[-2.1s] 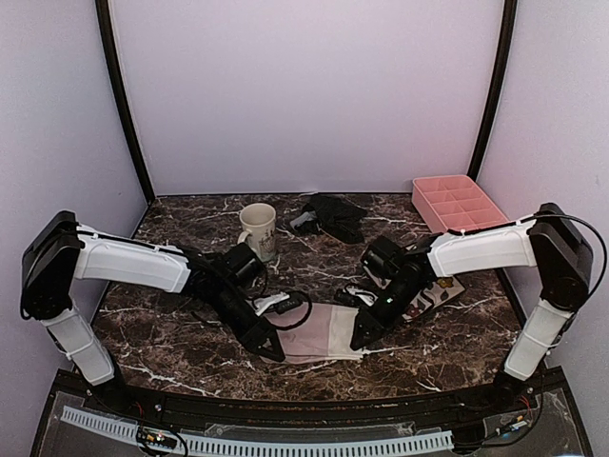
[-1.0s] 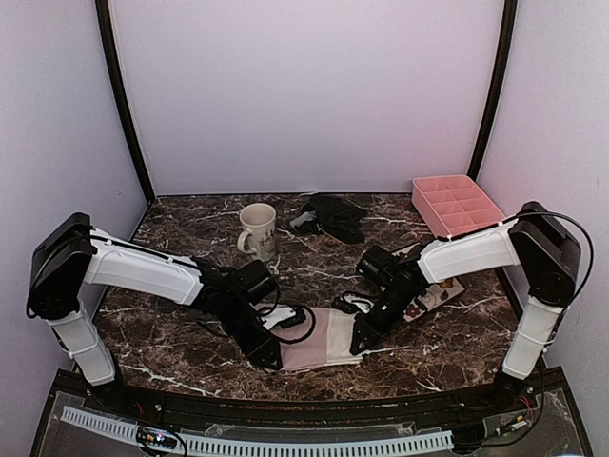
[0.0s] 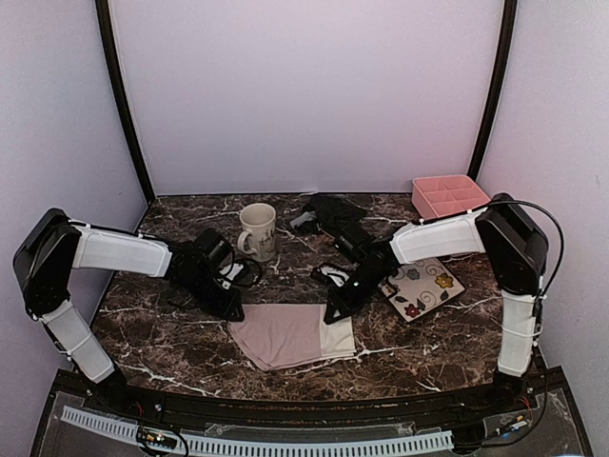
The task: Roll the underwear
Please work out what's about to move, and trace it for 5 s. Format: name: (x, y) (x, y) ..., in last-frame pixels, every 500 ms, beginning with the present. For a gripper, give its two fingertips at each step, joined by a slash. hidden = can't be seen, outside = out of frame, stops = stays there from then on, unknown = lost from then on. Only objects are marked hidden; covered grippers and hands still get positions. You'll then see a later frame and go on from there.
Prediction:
pink underwear with white waistband: (291, 334) (276, 329) stops
robot's left gripper: (234, 316)/(241, 318) (218, 284)/(244, 292) (186, 206)/(217, 217) (238, 312)/(246, 353) (252, 344)/(250, 365) (252, 348)/(250, 367) (251, 355)/(248, 372) (252, 355)/(249, 370) (255, 357)/(254, 362) (254, 362)/(253, 363) (253, 333)/(253, 334)
robot's right gripper: (326, 322)/(329, 320) (321, 291)/(329, 286) (331, 252)/(357, 239) (332, 313)/(343, 288) (330, 351)/(331, 332) (325, 356)/(324, 342) (324, 351)/(324, 348) (323, 351)/(323, 350) (323, 350)/(323, 350) (326, 352)/(326, 352) (328, 333)/(328, 333)

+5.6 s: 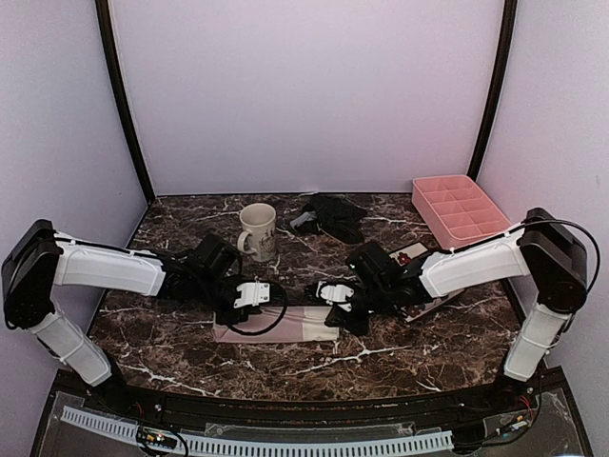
pink underwear with white waistband: (276, 325) (277, 322) (278, 318) (280, 314) (280, 311) (280, 312) (287, 318) (299, 316) (312, 310) (309, 314) (304, 327)
robot's left gripper: (258, 310)/(258, 311) (261, 302)/(261, 303) (262, 297)/(262, 299) (264, 289)/(265, 296) (250, 255)/(259, 273) (226, 284)/(242, 292) (214, 321)/(225, 324) (242, 307)/(250, 310) (273, 277)/(281, 281) (249, 269)/(260, 276) (243, 321)/(247, 337)
robot's right gripper: (327, 323)/(327, 323) (329, 320)/(329, 320) (328, 317)/(328, 316) (329, 316)/(331, 311) (325, 294)/(333, 284) (315, 311)/(323, 305) (323, 323)/(326, 321) (335, 332)/(341, 330) (340, 322)/(348, 321) (331, 348)/(335, 347) (317, 371)/(323, 371)

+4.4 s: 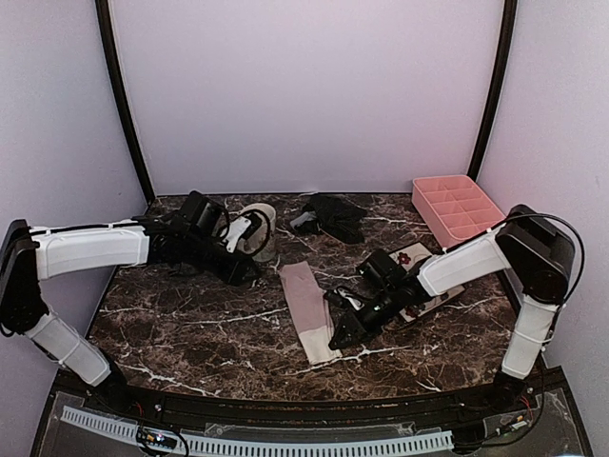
pink underwear with white waistband: (309, 312) (305, 326) (304, 327) (307, 329) (308, 331) (308, 333) (308, 334) (308, 324) (308, 320) stops
robot's left gripper: (249, 269)/(260, 276) (243, 321)/(247, 337) (263, 347)/(260, 367) (276, 364)/(271, 380) (291, 372)/(286, 387) (297, 375)/(295, 380) (297, 380)/(297, 382) (301, 340)/(301, 341) (296, 335)/(296, 336) (297, 334)/(298, 336) (285, 316)/(290, 336)
robot's right gripper: (331, 348)/(335, 347) (317, 371)/(323, 371) (285, 337)/(293, 337) (304, 361)/(309, 360) (308, 364)/(310, 363) (311, 365)/(312, 364) (320, 346)/(324, 345) (330, 324)/(335, 323) (329, 321)/(333, 320) (318, 331)/(321, 332) (313, 337)/(316, 337)

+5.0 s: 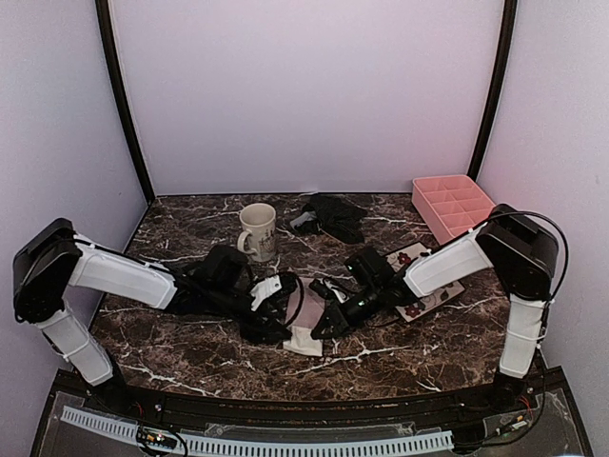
pink underwear with white waistband: (305, 317) (305, 317) (301, 322) (297, 331) (297, 331) (297, 332) (297, 334) (295, 337) (294, 338) stops
robot's left gripper: (285, 316)/(290, 336) (299, 333)/(296, 359) (296, 354)/(295, 358) (289, 363)/(289, 365) (293, 362)/(292, 362) (292, 362)/(292, 362) (283, 354)/(281, 358) (249, 296)/(254, 316) (271, 341)/(271, 368) (290, 348)/(289, 366) (285, 366)/(285, 369)
robot's right gripper: (313, 337)/(316, 337) (312, 338)/(316, 337) (319, 337)/(325, 335) (326, 336)/(330, 323) (312, 373)/(313, 355) (306, 370)/(307, 356) (305, 367)/(305, 364) (302, 362)/(303, 360) (299, 360)/(300, 359) (301, 360)/(301, 360) (309, 355)/(313, 352)

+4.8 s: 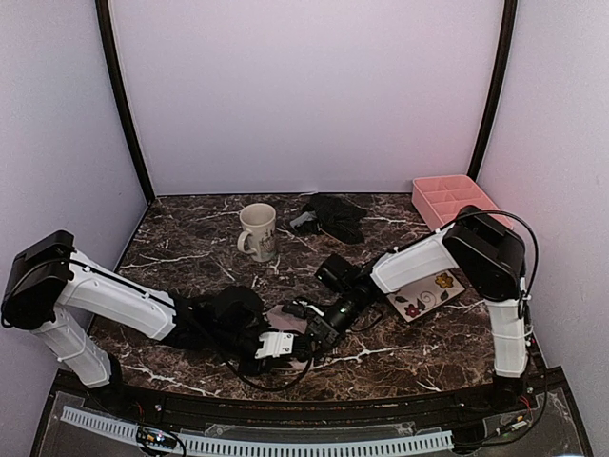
robot's left gripper: (289, 363)/(289, 366) (285, 362)/(285, 364) (286, 360)/(286, 361) (285, 359)/(285, 359) (272, 336)/(273, 341) (242, 290)/(248, 304) (258, 330)/(260, 353) (282, 345)/(282, 365) (287, 355)/(286, 360) (296, 358)/(296, 360) (297, 360)/(296, 361)
robot's right gripper: (301, 358)/(304, 358) (319, 345)/(324, 336) (307, 371)/(307, 352) (301, 371)/(301, 355) (301, 367)/(301, 365) (297, 360)/(297, 359) (297, 357)/(298, 357) (298, 357)/(299, 357) (306, 353)/(313, 354) (329, 333)/(346, 315) (326, 300)/(346, 277)

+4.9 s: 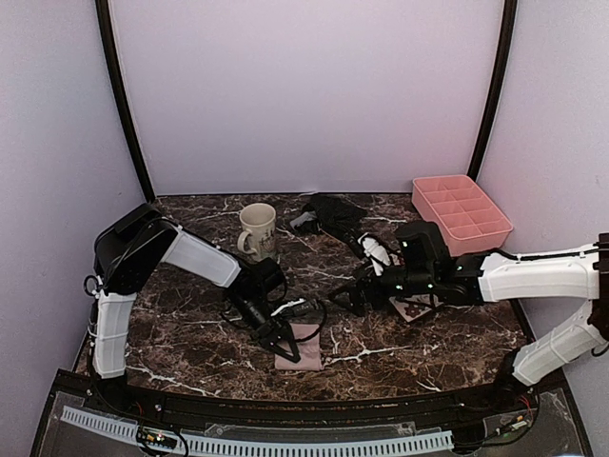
robot's left gripper: (297, 360)/(296, 361) (297, 357)/(296, 358) (297, 357)/(296, 357) (297, 357)/(296, 357) (260, 284)/(265, 293) (214, 224)/(238, 244) (262, 324)/(267, 357) (300, 338)/(301, 357) (293, 351)/(293, 362) (290, 353)/(290, 357) (296, 353)/(296, 355)
robot's right gripper: (329, 297)/(351, 275) (321, 361)/(324, 326) (306, 368)/(306, 344) (304, 365)/(304, 358) (299, 368)/(299, 361) (298, 361)/(299, 357) (301, 359)/(303, 358) (302, 359)/(303, 358) (302, 358)/(304, 357) (316, 350)/(322, 340) (319, 357)/(322, 336)

